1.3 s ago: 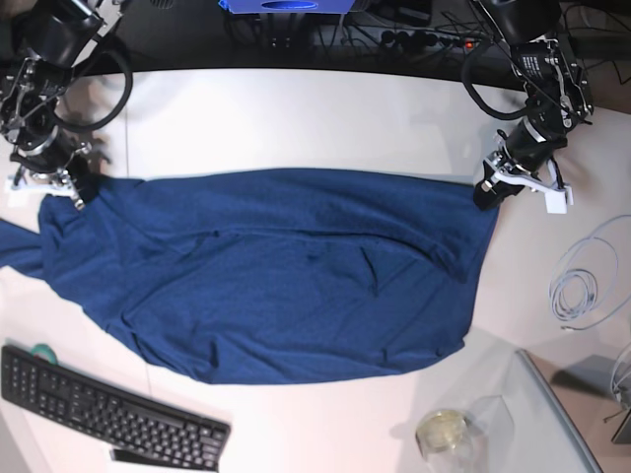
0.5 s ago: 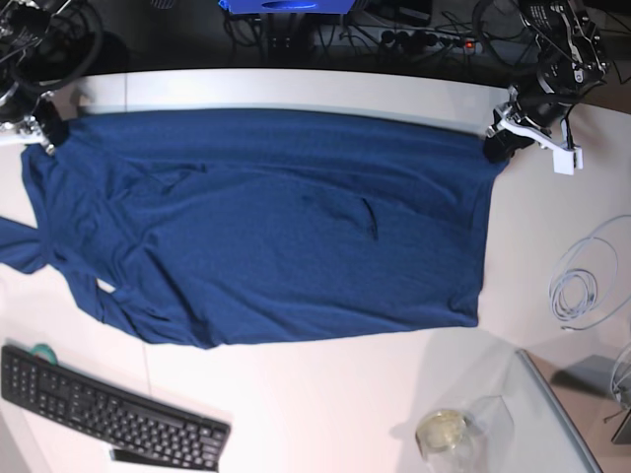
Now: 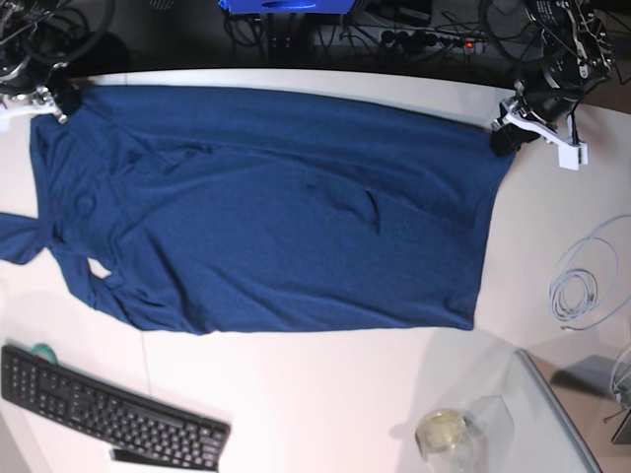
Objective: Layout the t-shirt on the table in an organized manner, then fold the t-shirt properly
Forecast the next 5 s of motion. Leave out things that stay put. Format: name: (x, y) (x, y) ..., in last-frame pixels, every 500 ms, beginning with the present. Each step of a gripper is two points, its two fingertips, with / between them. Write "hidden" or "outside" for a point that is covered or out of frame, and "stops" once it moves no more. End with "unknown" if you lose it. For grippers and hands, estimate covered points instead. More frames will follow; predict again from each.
robot's left gripper: (498, 151)/(497, 152) (497, 133)/(496, 133) (497, 125)/(495, 125) (499, 124)/(491, 127) (562, 129)/(538, 143) (589, 127)/(565, 141) stops
robot's right gripper: (65, 113)/(64, 111) (68, 107)/(67, 105) (68, 107)/(67, 105) (62, 124)/(49, 101) (8, 168)/outside (6, 252)/outside outside (15, 302)/(14, 302) (51, 394)/(51, 393) outside outside

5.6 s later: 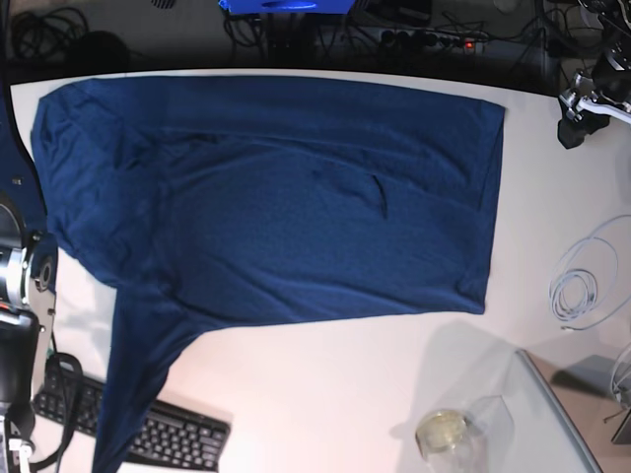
robot's left gripper: (589, 128)/(565, 142) (589, 128)/(565, 143) (589, 128)/(565, 143) (588, 128)/(564, 143) (587, 128)/(563, 143) (589, 127)/(565, 142) (589, 127)/(565, 142) (598, 130)/(574, 144) (601, 119)/(573, 132) stops
robot's right gripper: outside outside outside outside (276, 461)/(275, 461) (340, 460)/(339, 460) (316, 443)/(315, 444) (280, 429)/(278, 430) (336, 366)/(335, 367) (388, 315)/(387, 315) (426, 271)/(425, 271)

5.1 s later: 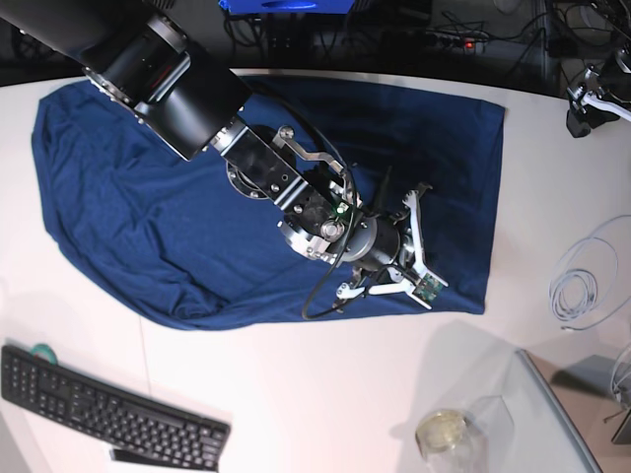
robot's left gripper: (601, 119)/(573, 131) (598, 119)/(571, 132) (600, 128)/(573, 141) (602, 135)/(575, 148) (603, 135)/(576, 148) (603, 134)/(576, 147) (603, 135)/(576, 148) (603, 136)/(576, 149) (585, 174)/(583, 174) (460, 175)/(460, 175) (468, 142)/(468, 142)
robot's right gripper: (422, 271)/(421, 272) (450, 298)/(407, 344) (113, 332)/(68, 330) (112, 298)/(72, 307) (106, 286)/(79, 289) (92, 288)/(91, 288) (88, 310)/(88, 310) (103, 310)/(73, 315) (64, 274)/(62, 274) (72, 172)/(71, 172) (71, 155)/(71, 155)

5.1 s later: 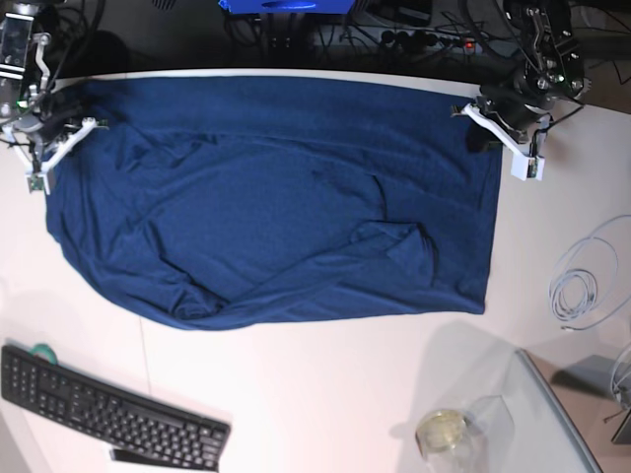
blue t-shirt: (267, 199) (267, 199) (267, 198) (264, 196) (264, 194) (265, 192) (266, 187) stops
robot's left gripper: (470, 147)/(470, 147) (467, 161)/(467, 161) (465, 126)/(465, 126) (483, 102)/(483, 102) (473, 157)/(473, 157) (478, 115)/(478, 115) (500, 159)/(499, 159) (545, 142)/(545, 142) (567, 138)/(567, 138) (554, 205)/(552, 205) (543, 264)/(513, 276)
robot's right gripper: (71, 153)/(70, 153) (68, 158)/(67, 158) (68, 150)/(67, 150) (61, 139)/(61, 139) (57, 156)/(57, 156) (69, 151)/(69, 151) (53, 216)/(53, 216) (94, 282)/(60, 285) (87, 274)/(86, 274) (89, 283)/(88, 283) (94, 276)/(93, 276)

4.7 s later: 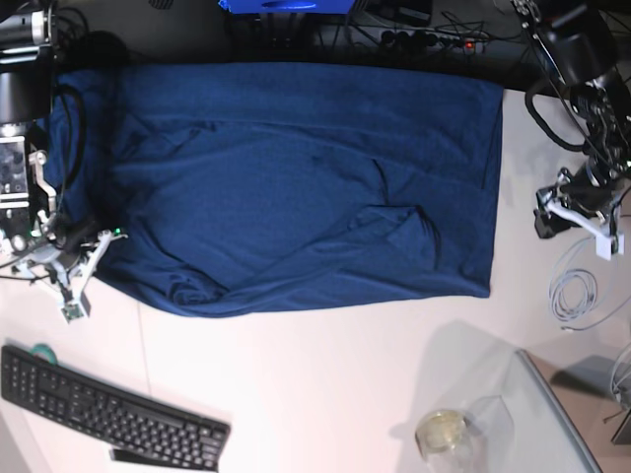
blue t-shirt: (269, 186) (269, 186) (269, 186) (269, 186) (268, 184) (268, 184) (267, 183) (263, 177) (263, 166) (265, 158) (266, 158)
robot's left gripper: (568, 224)/(540, 233) (514, 284)/(483, 294) (489, 289)/(458, 301) (482, 289)/(481, 289) (492, 295)/(491, 296) (505, 287)/(504, 287) (505, 294)/(504, 294) (503, 267)/(502, 268) (524, 251)/(523, 251) (508, 212)/(507, 213) (506, 215)/(505, 215)
robot's right gripper: (92, 279)/(91, 279) (95, 277)/(94, 277) (96, 273)/(95, 274) (95, 275)/(94, 275) (92, 287)/(91, 287) (71, 277)/(70, 277) (64, 288)/(63, 288) (58, 285)/(57, 285) (38, 264)/(37, 264) (57, 222)/(54, 223) (94, 256)/(72, 266)

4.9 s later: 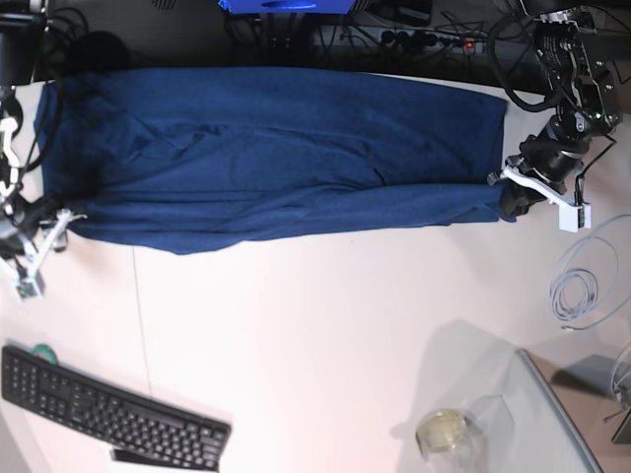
blue t-shirt: (265, 158) (266, 158) (267, 159) (267, 159) (267, 160) (267, 161) (265, 167) (264, 173) (265, 174) (266, 160) (265, 152)
robot's left gripper: (506, 212)/(505, 212) (512, 221)/(511, 221) (513, 221)/(511, 221) (496, 220)/(495, 220) (499, 224)/(498, 224) (495, 218)/(494, 218) (502, 255)/(501, 255) (495, 267)/(494, 268) (495, 256)/(494, 256) (499, 221)/(498, 221) (512, 220)/(510, 220)
robot's right gripper: (66, 253)/(41, 258) (102, 243)/(82, 256) (103, 233)/(89, 241) (93, 257)/(74, 266) (118, 255)/(98, 264) (117, 250)/(116, 251) (109, 289)/(107, 289) (100, 307)/(98, 308) (100, 281)/(99, 282) (100, 229)/(99, 230) (90, 203)/(88, 204)

